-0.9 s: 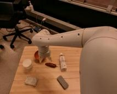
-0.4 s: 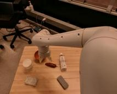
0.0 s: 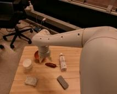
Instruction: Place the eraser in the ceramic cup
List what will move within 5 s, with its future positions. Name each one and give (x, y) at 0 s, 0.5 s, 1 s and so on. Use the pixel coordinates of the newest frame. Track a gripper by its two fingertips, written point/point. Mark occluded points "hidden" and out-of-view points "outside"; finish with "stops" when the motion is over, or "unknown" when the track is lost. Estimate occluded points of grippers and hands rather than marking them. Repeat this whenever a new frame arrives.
robot's right gripper: (41, 62)/(53, 61) (41, 62)/(53, 61) (41, 62)/(53, 61) (41, 62)/(53, 61) (43, 62)/(54, 60) (53, 66)/(63, 61) (54, 70)/(63, 64) (54, 73)/(63, 68) (55, 77)/(64, 71) (55, 79)/(64, 73) (56, 81)/(64, 75)

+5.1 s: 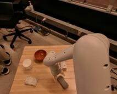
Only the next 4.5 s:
gray eraser: (63, 82) (63, 82) (60, 77) (50, 63) (41, 54) (30, 53) (27, 57) (26, 59) (25, 60) (27, 64)
robot's right gripper: (56, 82)/(64, 75) (58, 81)/(62, 77) (57, 74)/(58, 74) (48, 60)/(48, 59) (38, 50)/(39, 50) (28, 49)/(29, 49) (24, 54)/(25, 53) (21, 57)/(24, 54) (17, 60)/(26, 53) (17, 61)/(28, 52)

